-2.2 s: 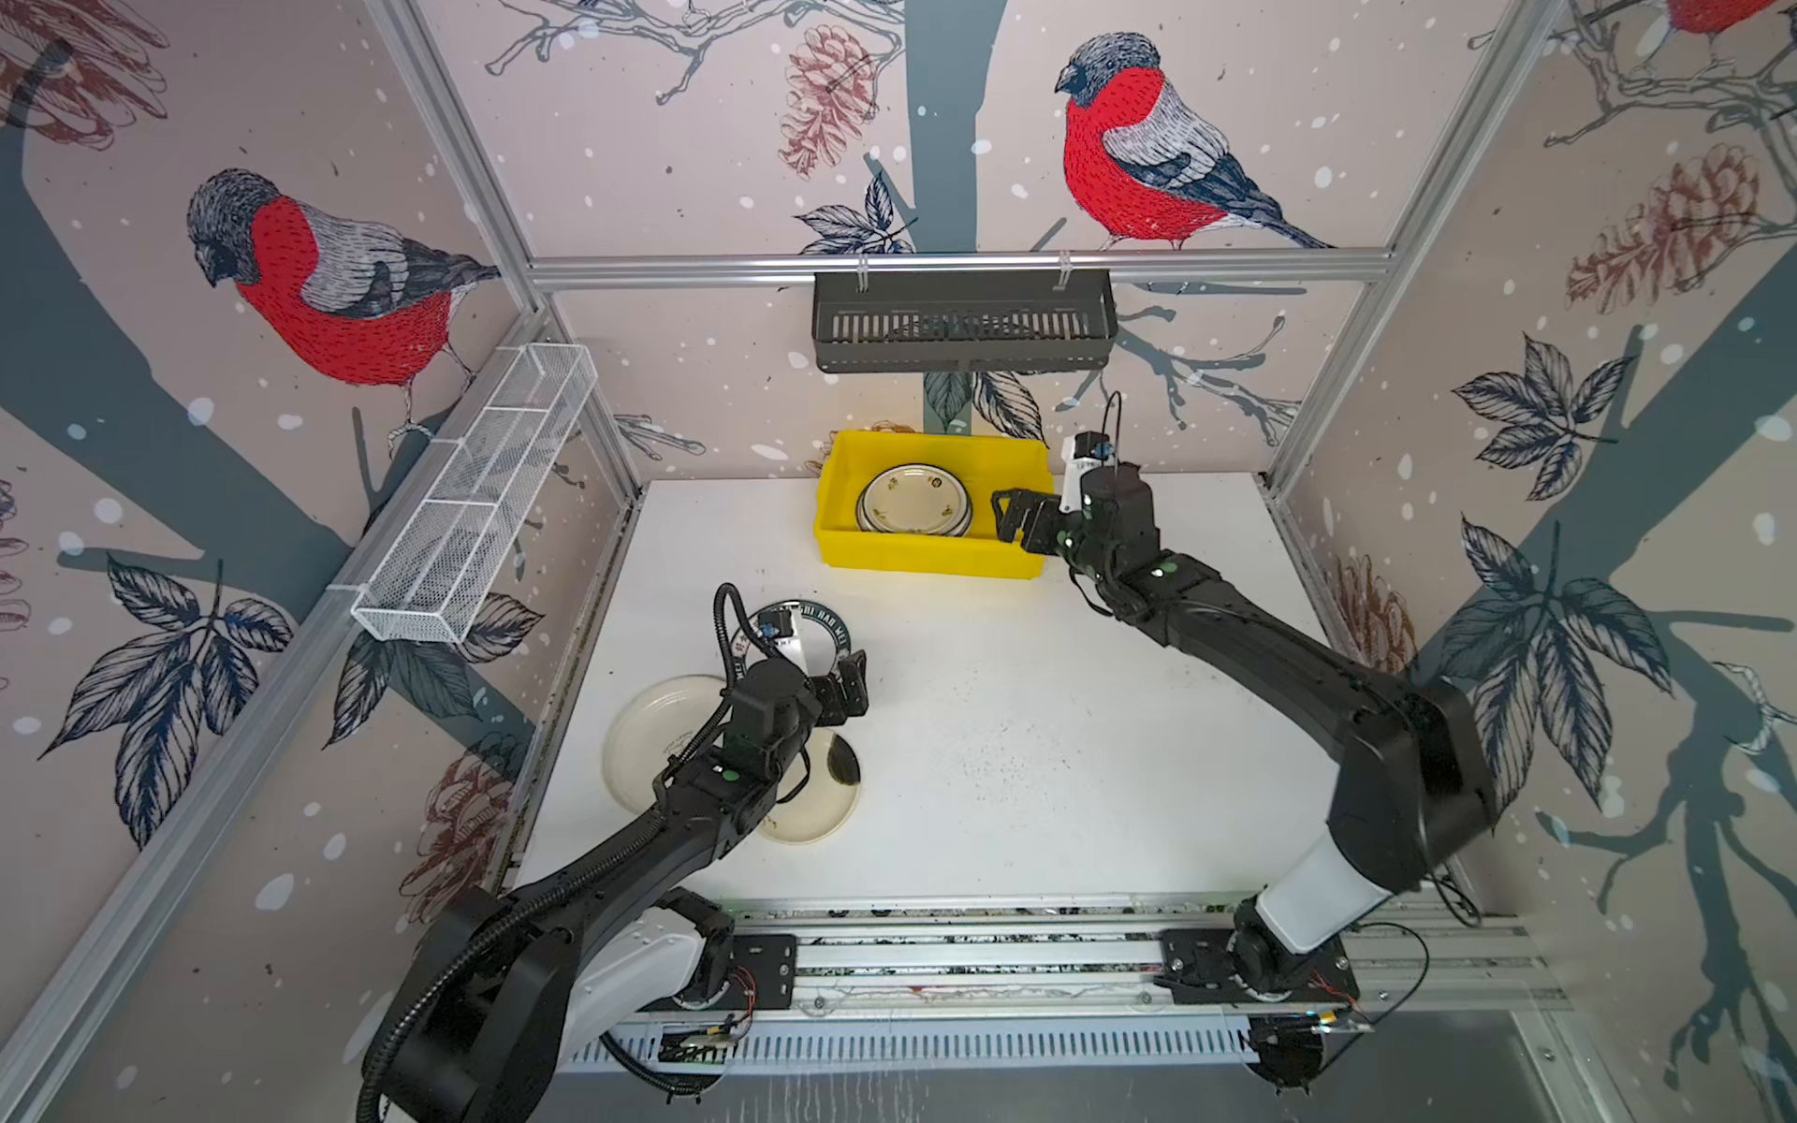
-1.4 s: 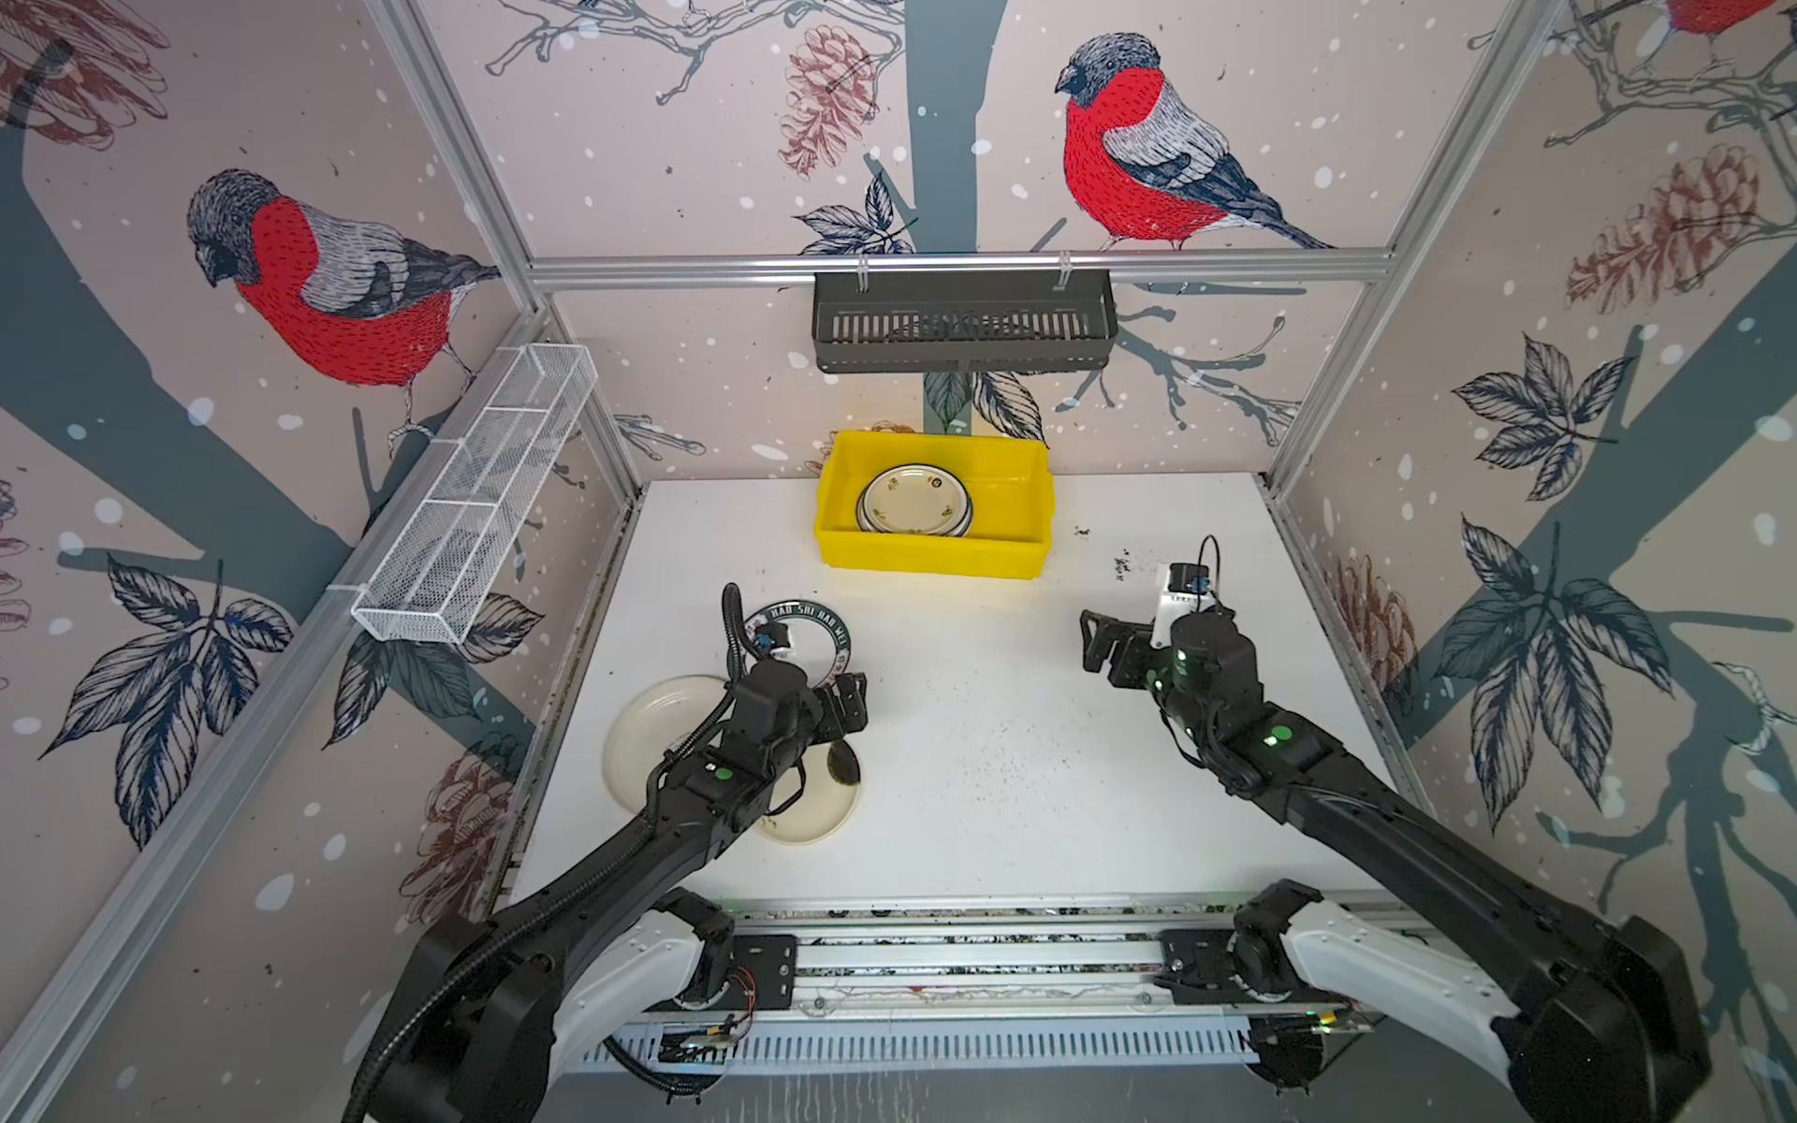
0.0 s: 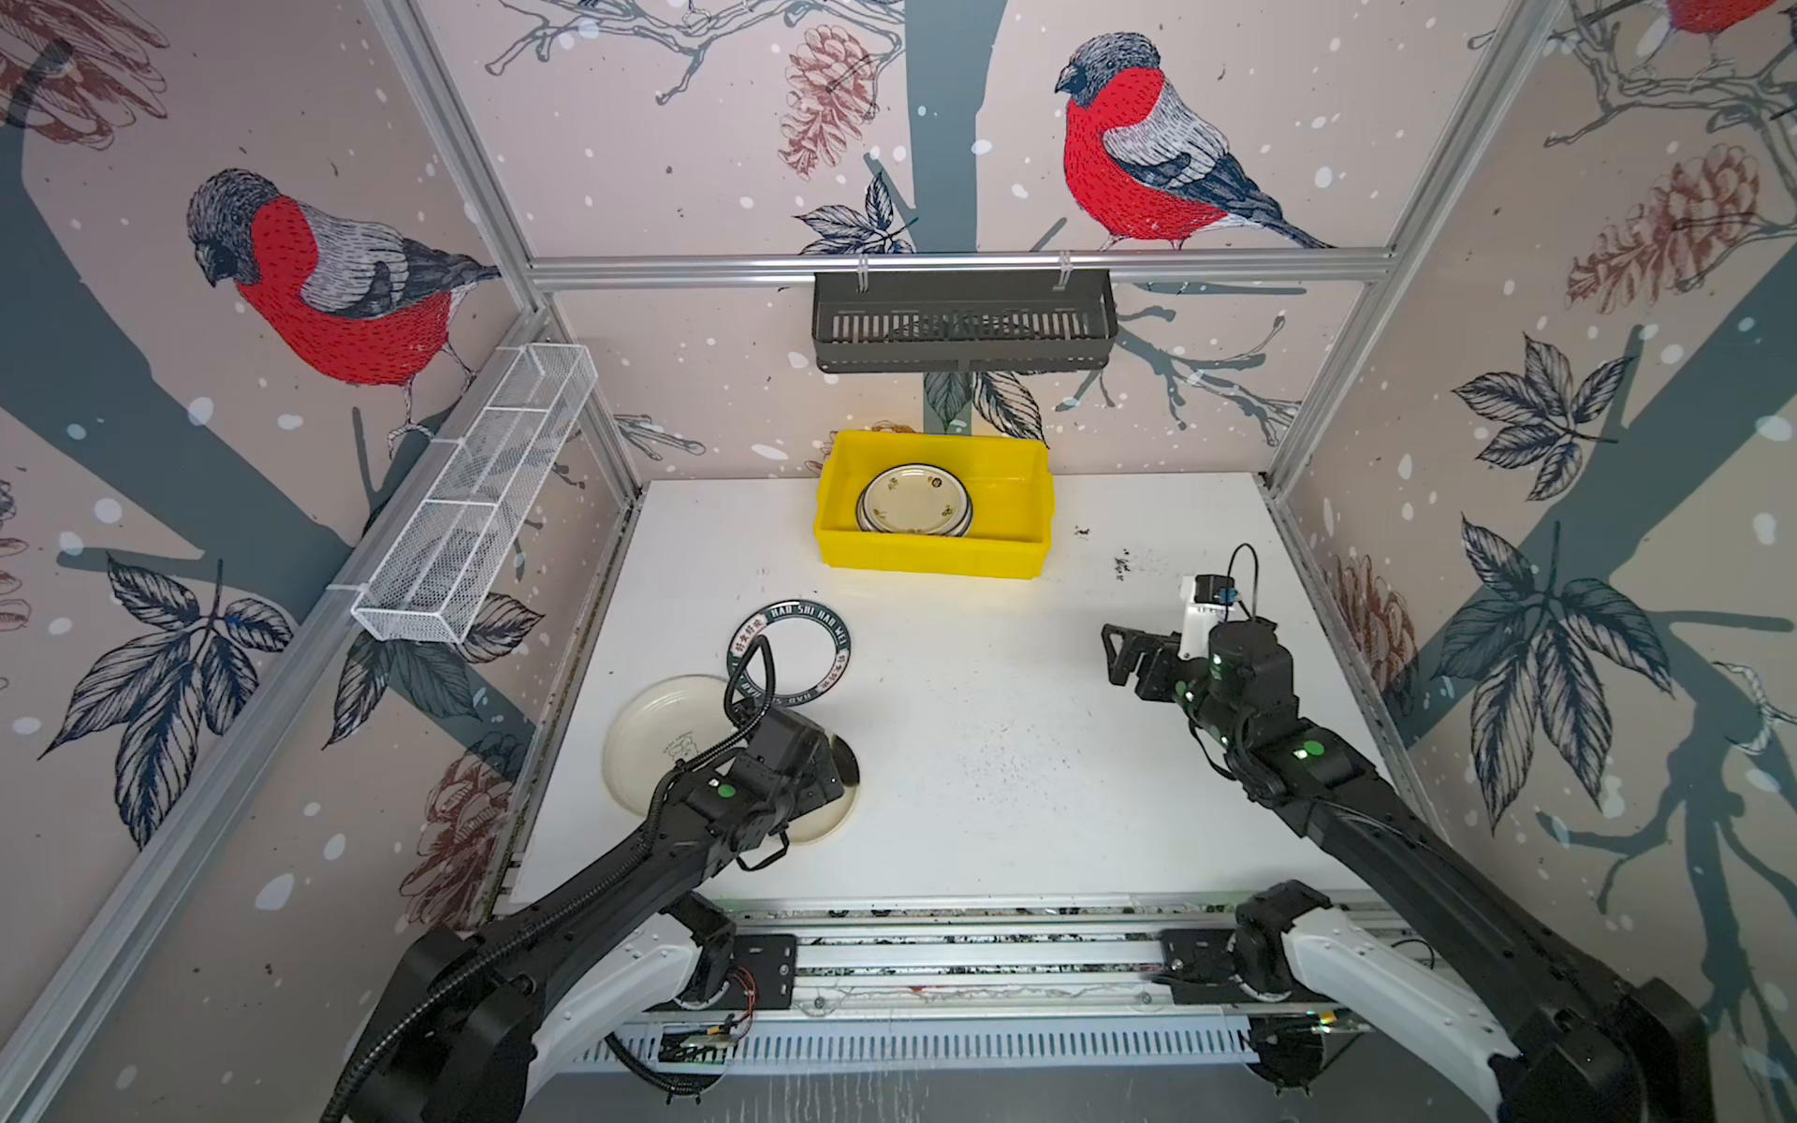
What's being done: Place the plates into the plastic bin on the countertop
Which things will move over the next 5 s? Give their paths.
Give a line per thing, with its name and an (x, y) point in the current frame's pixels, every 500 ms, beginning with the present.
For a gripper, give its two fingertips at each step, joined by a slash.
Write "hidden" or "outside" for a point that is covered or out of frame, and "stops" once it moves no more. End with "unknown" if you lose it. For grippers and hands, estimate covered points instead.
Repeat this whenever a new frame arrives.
small cream plate with dark patch: (806, 783) (806, 786) (831, 757) (848, 741) (848, 741) (848, 741) (852, 741) (859, 736) (878, 725) (895, 715) (937, 661)
robot's left gripper: (762, 799)/(827, 770) (799, 762)/(864, 741) (860, 726)/(923, 715) (871, 697)/(934, 689) (773, 749)/(815, 727) (790, 773)/(822, 754) (793, 765)/(818, 749) (803, 752)/(818, 742) (827, 737)/(832, 734) (845, 721)/(849, 720) (890, 663)/(892, 662)
robot's right gripper: (1106, 629)/(1171, 637) (1114, 630)/(1179, 642) (1127, 630)/(1193, 645) (1130, 632)/(1195, 649) (1096, 632)/(1151, 631) (1094, 632)/(1148, 631) (1095, 634)/(1149, 636) (1092, 635)/(1145, 640) (1083, 641)/(1134, 648) (1071, 645)/(1120, 652) (1017, 663)/(1063, 666)

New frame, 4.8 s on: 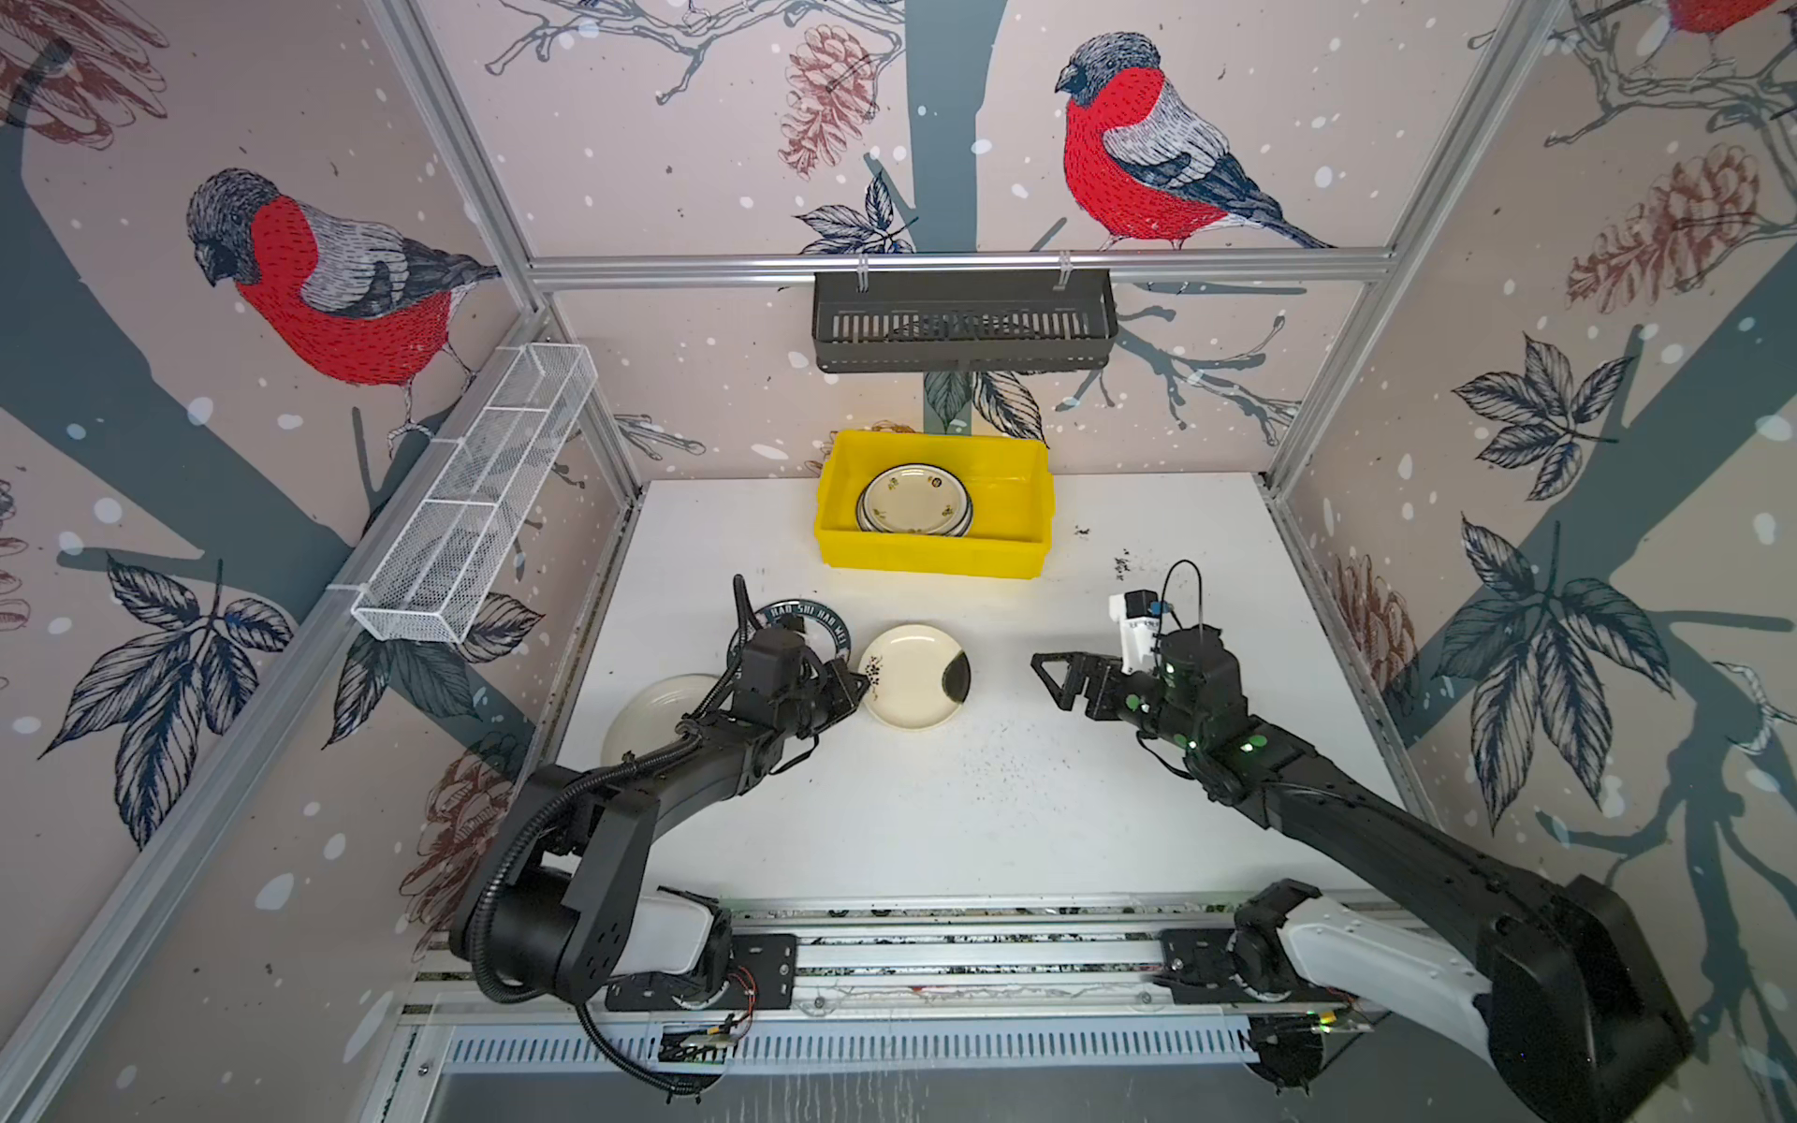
small cream plate with dark patch: (913, 677) (974, 637) (986, 633) (982, 625) (962, 585) (939, 524) (926, 493) (920, 493) stops
robot's left gripper: (866, 684)/(869, 682) (925, 641)/(928, 639) (942, 639)/(944, 638) (923, 639)/(952, 631) (863, 644)/(917, 640) (819, 675)/(879, 674) stops
robot's right gripper: (1034, 660)/(1081, 664) (1003, 655)/(1048, 657) (1014, 645)/(1029, 647) (1014, 634)/(1019, 635) (997, 590)/(1001, 591) (965, 525)/(970, 526) (947, 492)/(951, 493) (947, 492)/(951, 494) (930, 496)/(953, 506) (916, 490)/(966, 502) (927, 500)/(985, 502)

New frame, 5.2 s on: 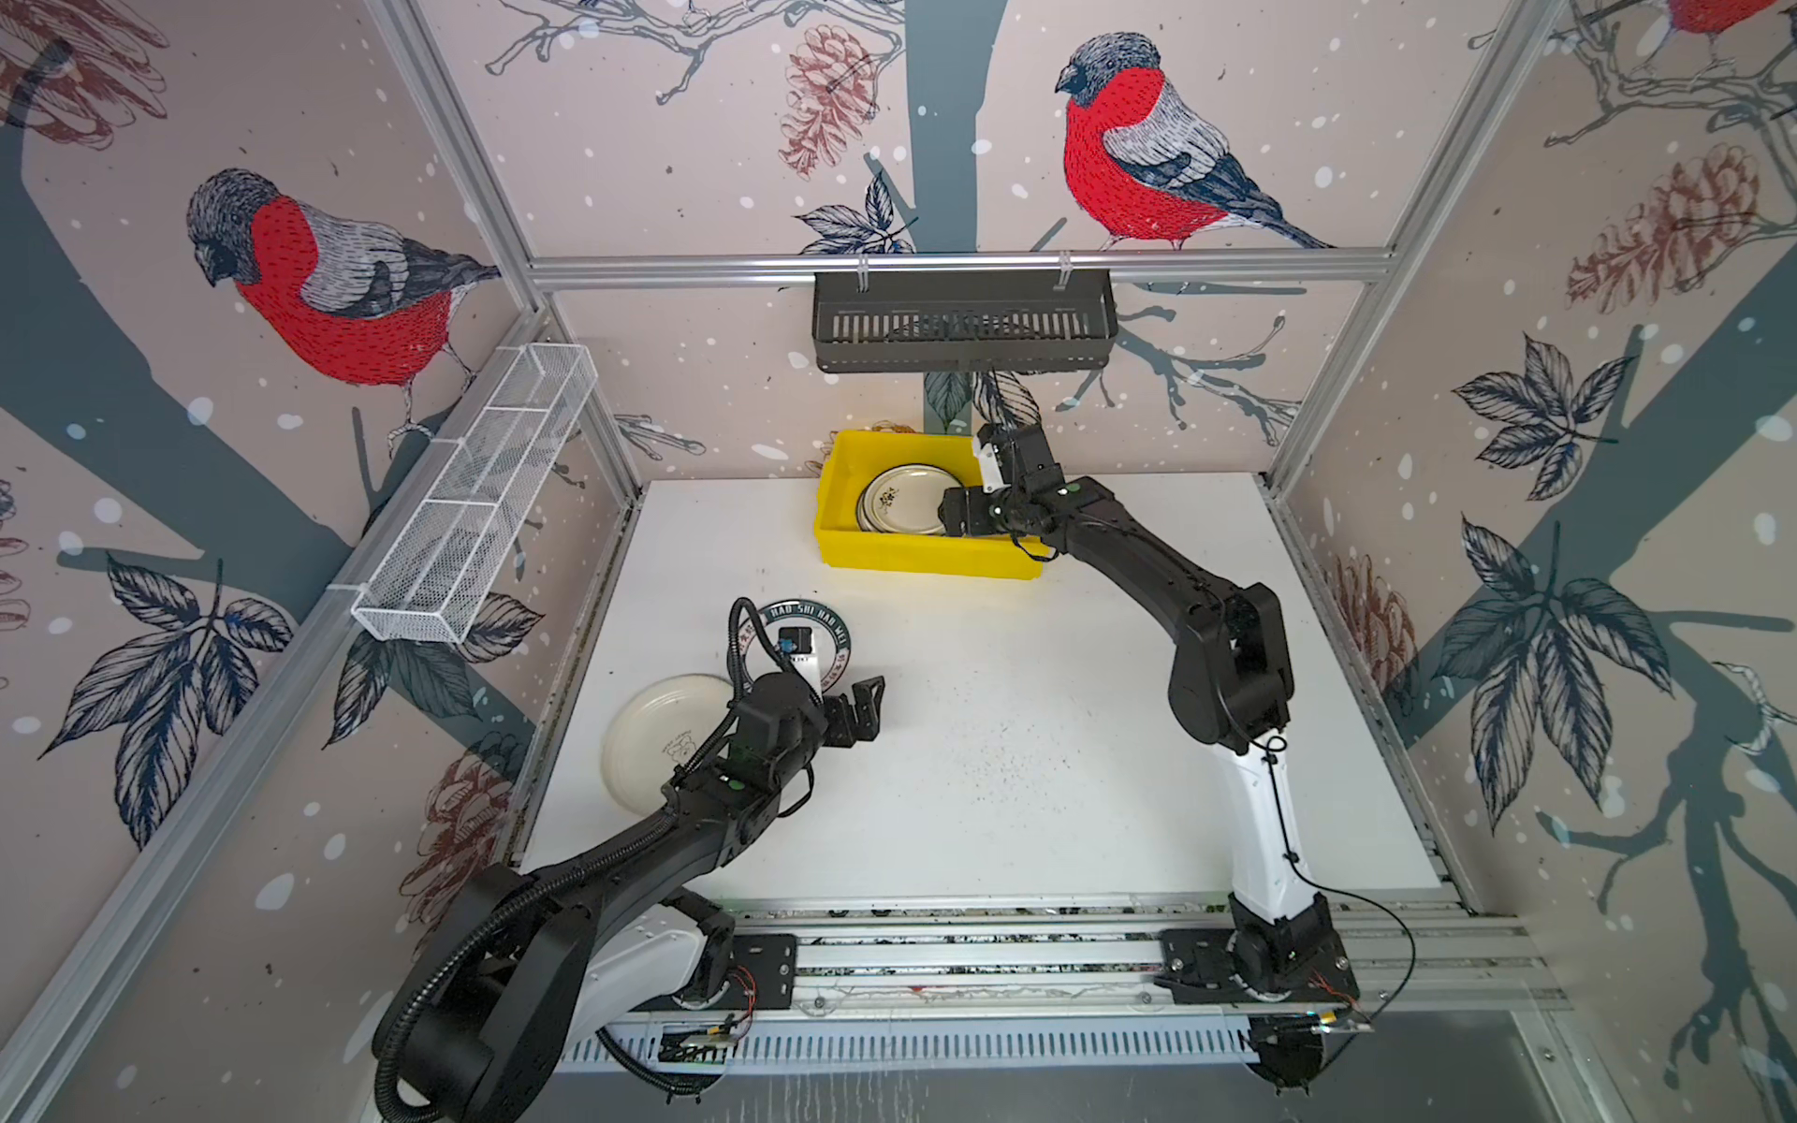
small cream plate with dark patch: (915, 503) (915, 503) (915, 502) (915, 500) (918, 497) (926, 501) (938, 507) (952, 514) stops
yellow plastic bin: (935, 505) (935, 505) (935, 505) (935, 503) (938, 500) (948, 504) (959, 511) (971, 519) stops
robot's left gripper: (820, 680)/(881, 681) (822, 678)/(882, 679) (821, 678)/(882, 679) (821, 677)/(882, 678) (819, 673)/(880, 674) (816, 672)/(877, 672) (818, 674)/(878, 674) (818, 671)/(878, 669) (772, 659)/(836, 648) (766, 647)/(831, 632) (794, 660)/(854, 646)
robot's right gripper: (936, 513)/(989, 508) (944, 546)/(983, 534) (950, 546)/(978, 536) (952, 548)/(978, 535) (972, 547)/(998, 531) (979, 553)/(1004, 536) (1003, 572)/(1028, 556) (999, 573)/(1040, 553) (1036, 560)/(1099, 544) (1091, 632)/(1158, 618) (1074, 669)/(1136, 656)

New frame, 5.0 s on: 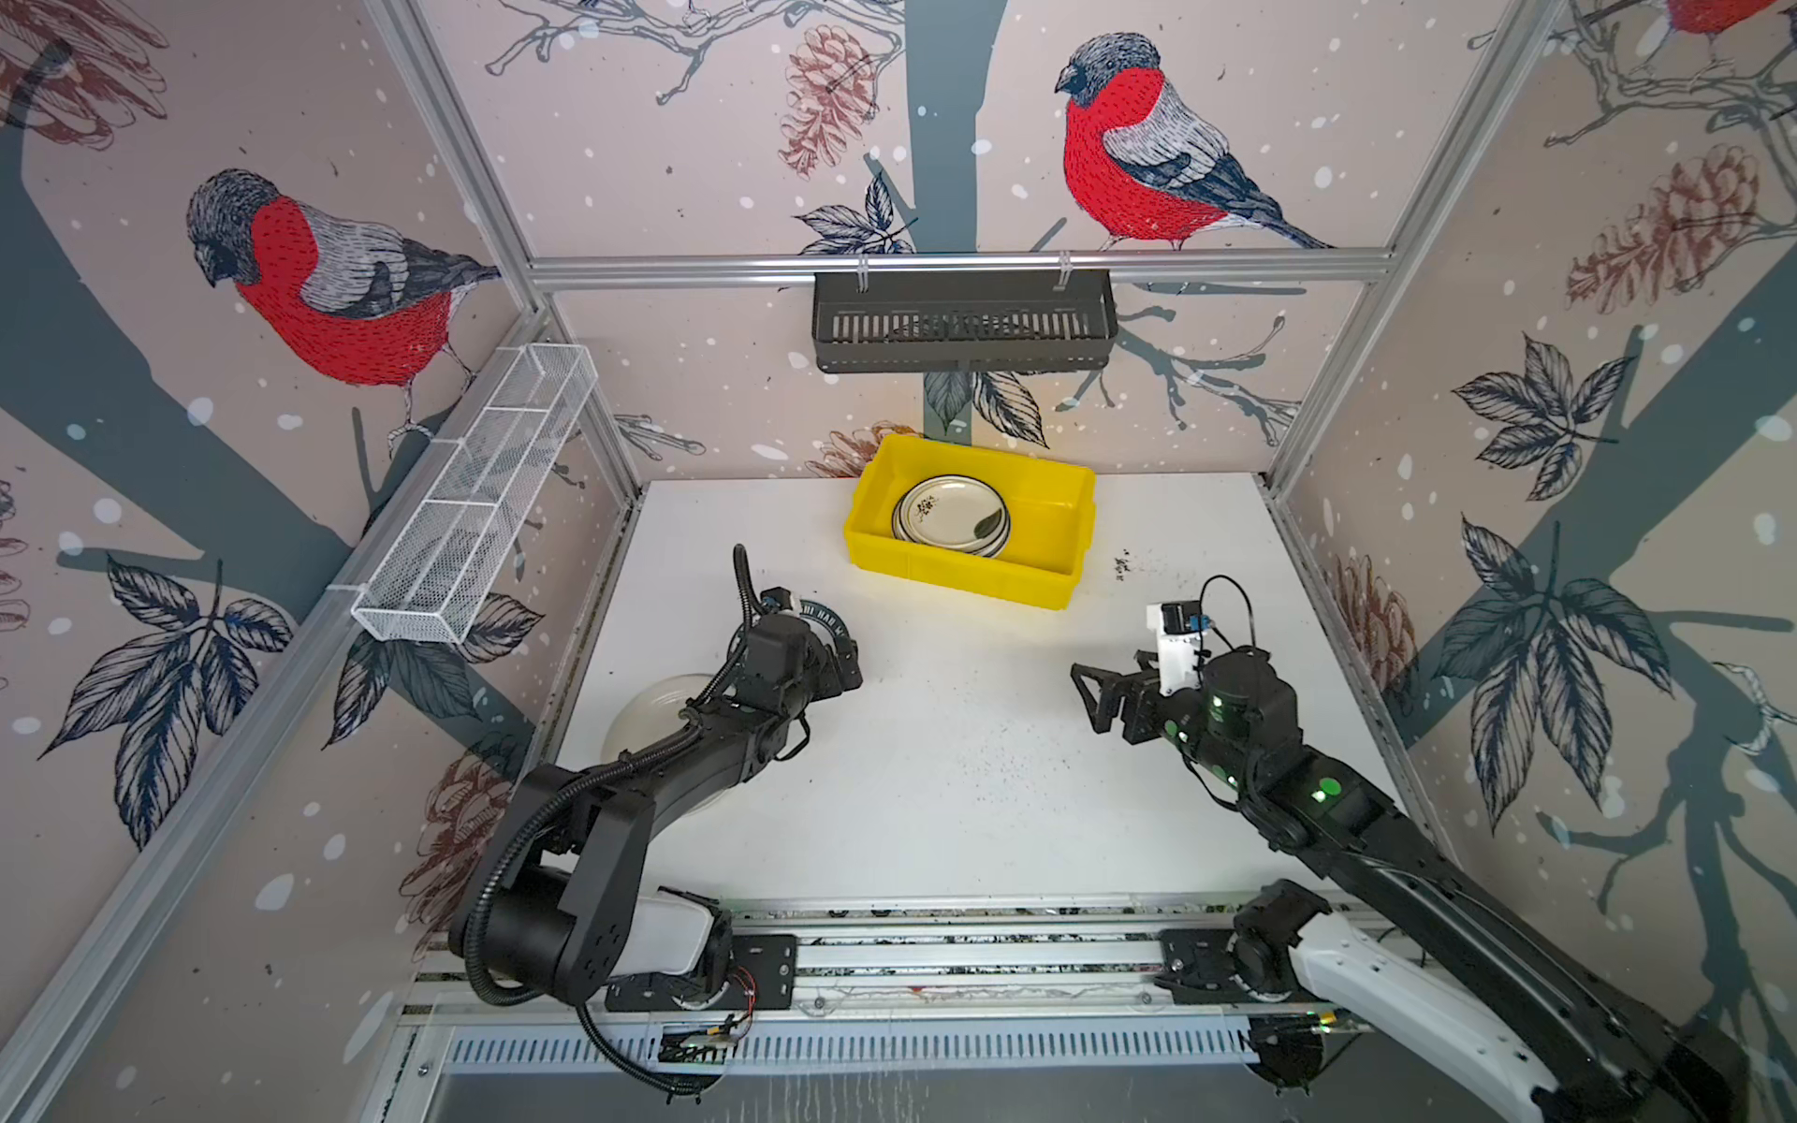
white plate with dark green rim: (789, 651) (790, 652) (799, 658) (818, 666) (854, 675) (867, 680) (870, 682) (870, 682) (870, 682) (873, 682) (885, 678)
robot's left gripper: (794, 660)/(854, 646) (823, 672)/(881, 659) (852, 680)/(909, 669) (875, 683)/(930, 674) (922, 689)/(976, 686) (888, 671)/(946, 666) (791, 697)/(851, 677) (787, 709)/(839, 686) (801, 710)/(840, 690) (812, 704)/(841, 690) (827, 703)/(843, 695)
robot's right gripper: (1074, 669)/(1136, 656) (1059, 678)/(1119, 666) (1054, 676)/(1114, 665) (1049, 672)/(1110, 662) (1054, 667)/(1115, 661) (1053, 669)/(1113, 664) (1039, 667)/(1096, 661) stops

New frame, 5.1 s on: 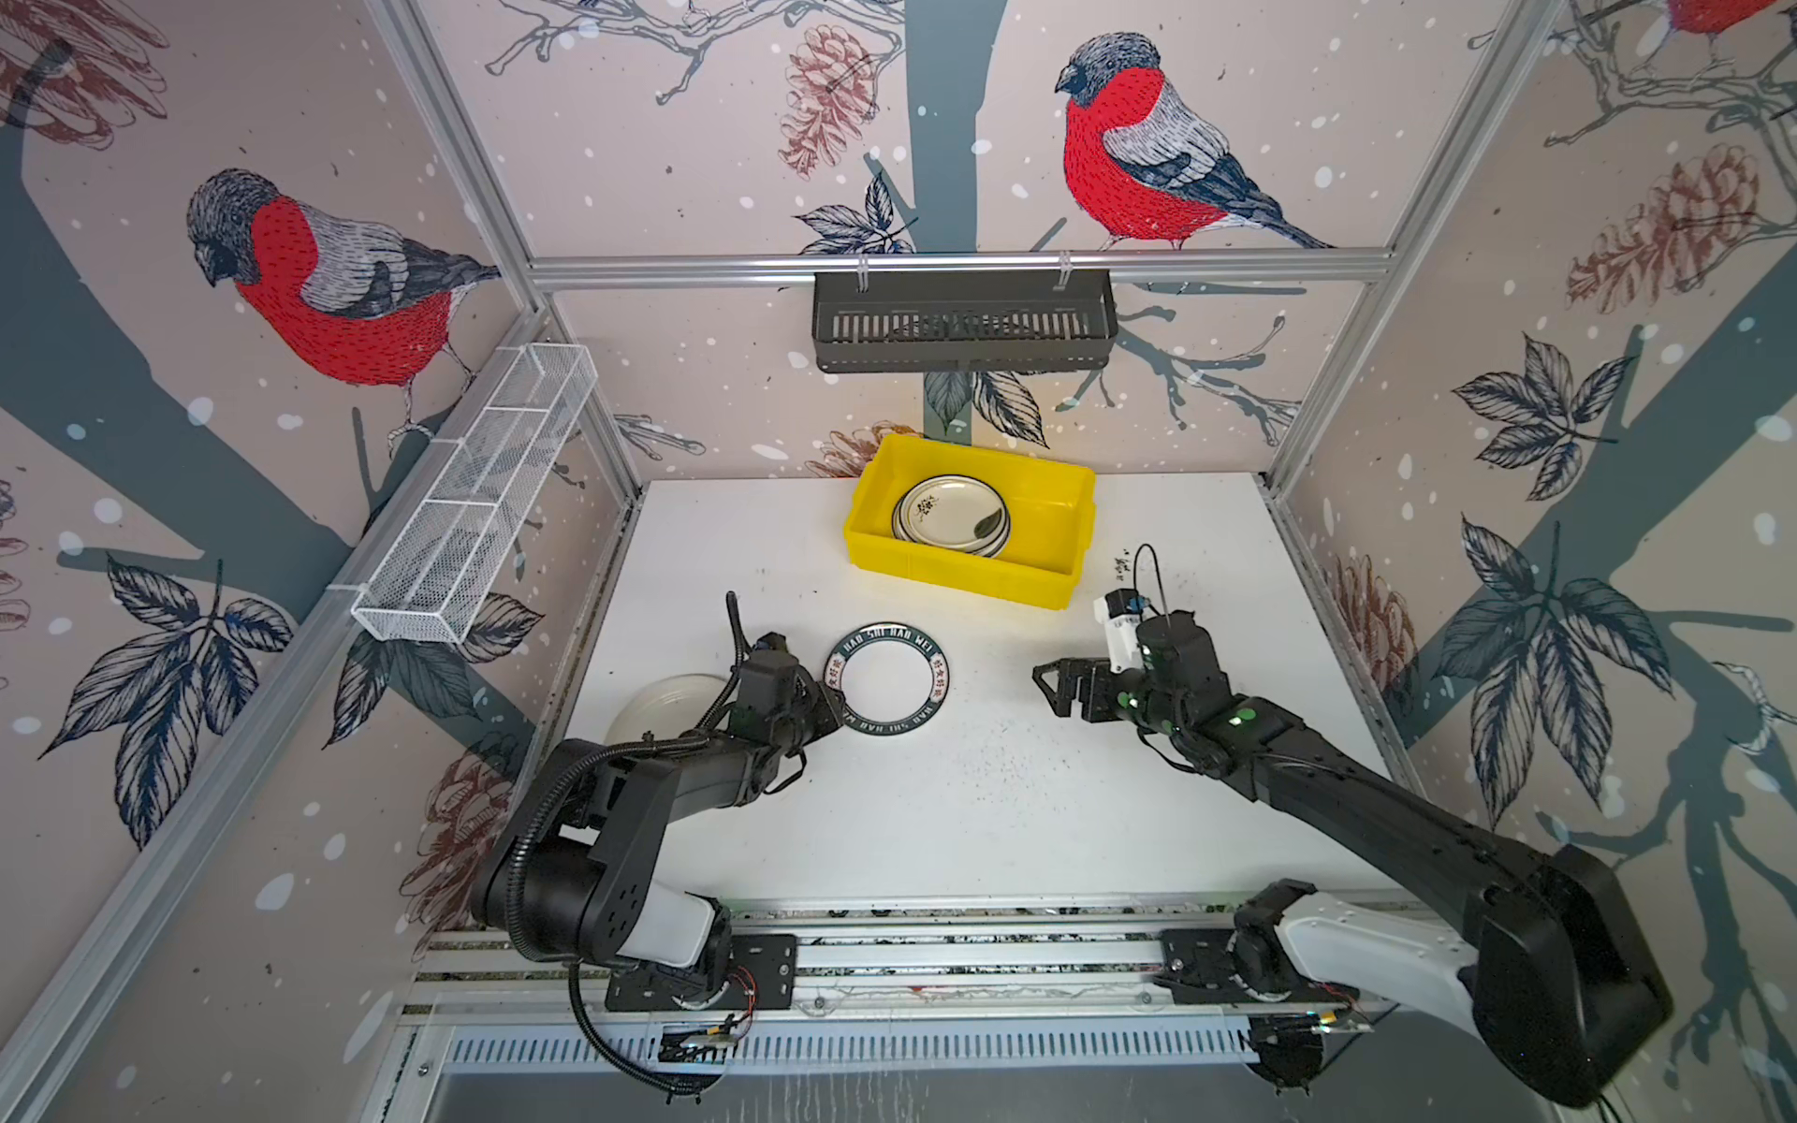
white plate with dark green rim: (887, 677) (904, 671) (910, 671) (927, 667) (953, 660) (977, 649) (977, 651) (990, 618) (986, 551) (978, 506) (965, 503)
robot's left gripper: (831, 703)/(844, 696) (846, 688)/(852, 686) (853, 682)/(855, 681) (861, 673)/(863, 672) (888, 671)/(890, 670) (909, 655)/(911, 654) (899, 665)/(920, 653) (874, 653)/(910, 636) (825, 656)/(874, 644) (797, 674)/(850, 657) (785, 669)/(841, 652)
robot's right gripper: (1035, 673)/(1091, 671) (1028, 671)/(1082, 671) (1021, 672)/(1072, 674) (1015, 673)/(1065, 677) (1008, 661)/(1037, 662) (1006, 649)/(1019, 650) (1012, 640)/(1015, 640) (1026, 611)/(1030, 612) (1029, 536)/(1033, 537) (1015, 500)/(1018, 502) (990, 495)/(994, 497)

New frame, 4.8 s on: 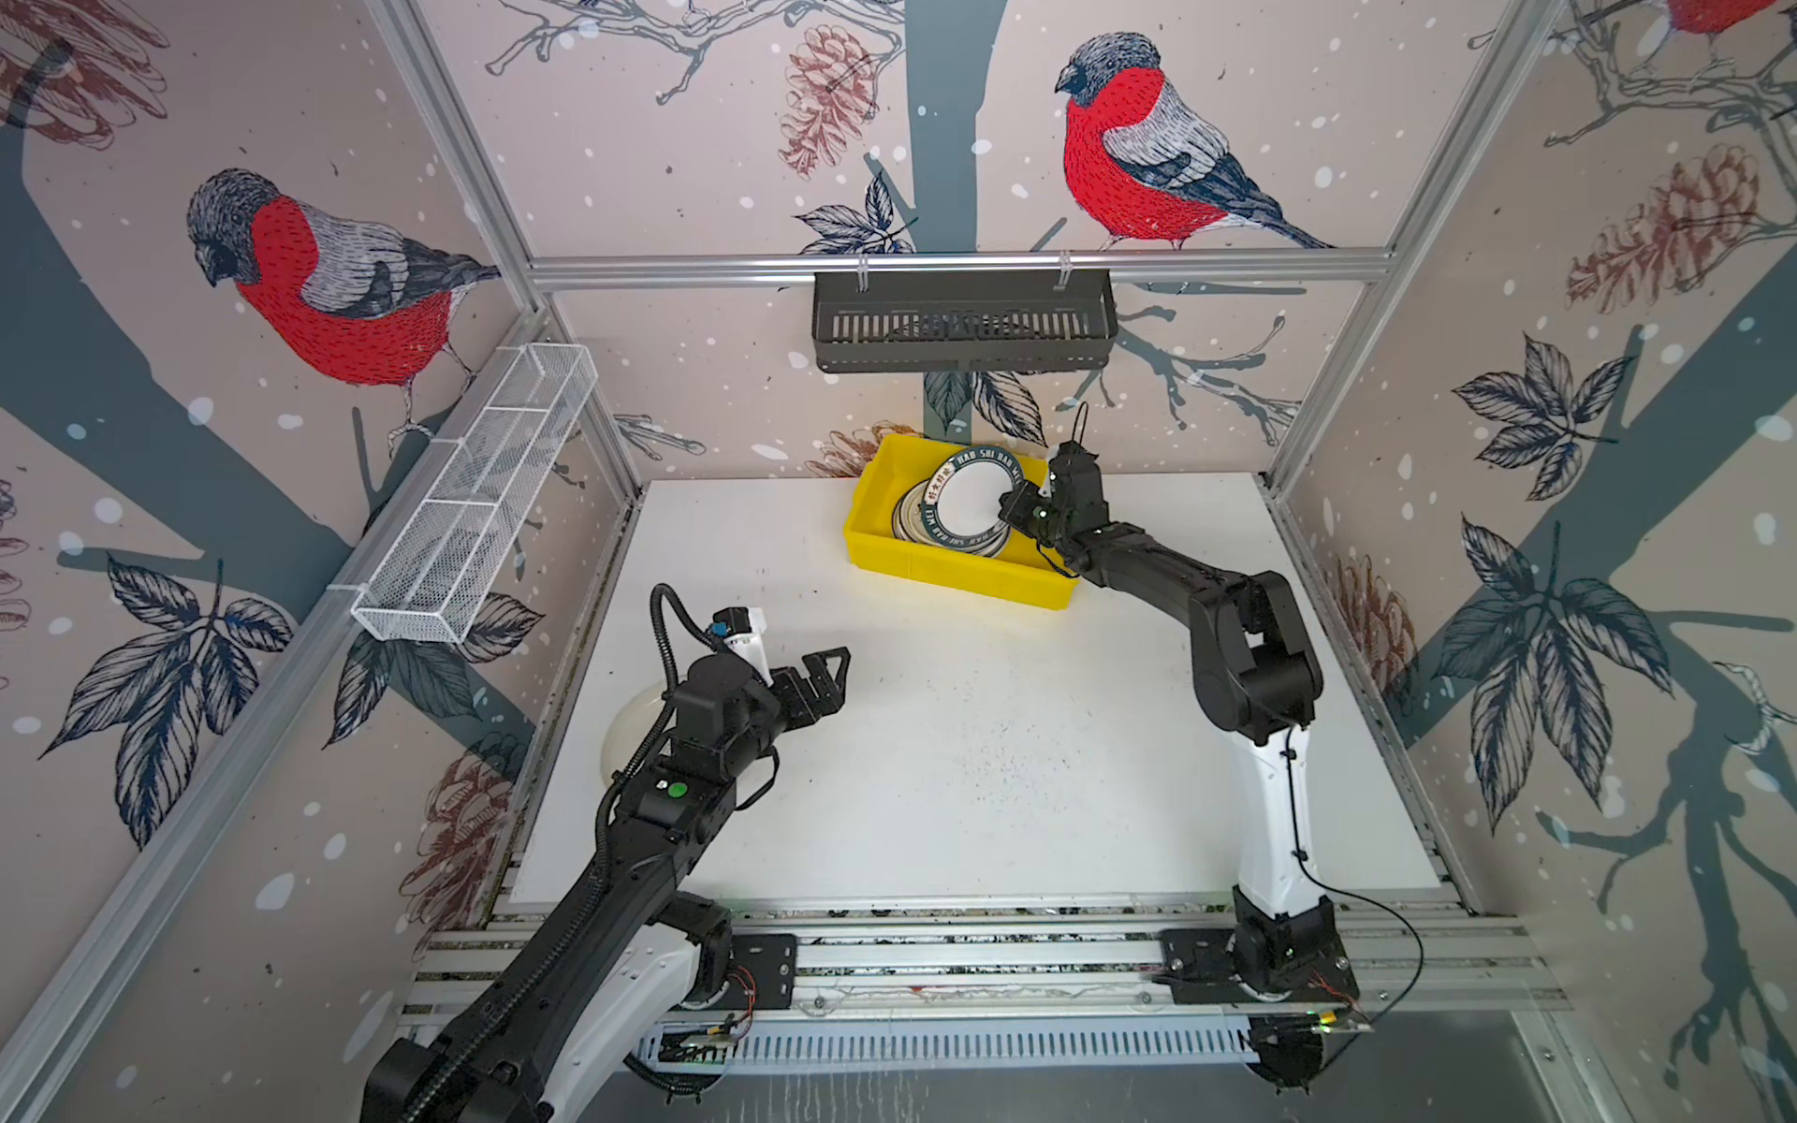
large cream plate: (674, 744) (674, 744) (674, 744) (674, 744) (674, 744) (682, 749) (740, 748) (819, 725) (840, 714) stops
robot's left gripper: (791, 670)/(846, 653) (782, 666)/(840, 650) (777, 665)/(837, 649) (747, 691)/(809, 664) (725, 740)/(786, 704) (742, 757)/(800, 721) (804, 728)/(856, 703) (893, 695)/(937, 682) (850, 657)/(903, 646) (761, 727)/(802, 709) (756, 743)/(772, 736)
robot's right gripper: (999, 497)/(1003, 499) (964, 501)/(1000, 516) (962, 505)/(1019, 513) (999, 521)/(1064, 526) (993, 529)/(1050, 536) (1023, 537)/(1081, 544) (1035, 573)/(1093, 584) (1059, 581)/(1118, 596) (1033, 613)/(1087, 627) (981, 642)/(1035, 649) (961, 648)/(1014, 654)

